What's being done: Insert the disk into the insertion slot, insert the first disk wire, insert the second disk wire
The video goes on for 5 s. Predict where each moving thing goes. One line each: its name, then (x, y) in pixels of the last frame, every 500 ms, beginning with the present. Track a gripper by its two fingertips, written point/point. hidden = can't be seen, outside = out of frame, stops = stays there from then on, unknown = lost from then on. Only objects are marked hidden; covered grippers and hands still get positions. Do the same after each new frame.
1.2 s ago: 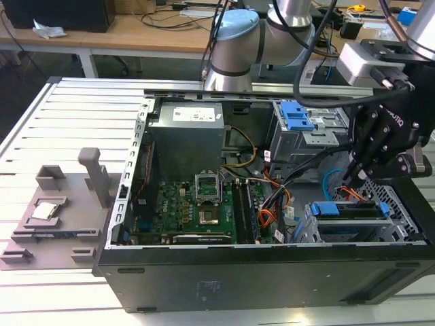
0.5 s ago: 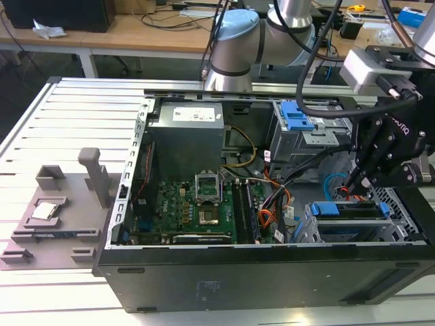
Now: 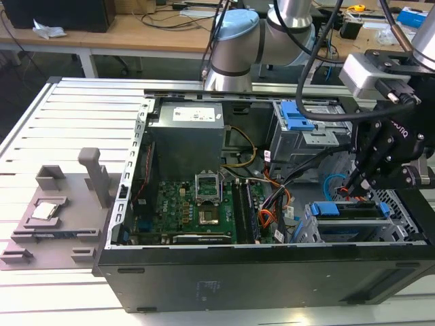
black robot gripper: (343, 190)/(349, 196) (343, 192)/(348, 198) (342, 193)/(347, 199) (341, 194)/(347, 200) (341, 196)/(346, 202) (341, 197)/(346, 203) (342, 199)/(347, 205) stops

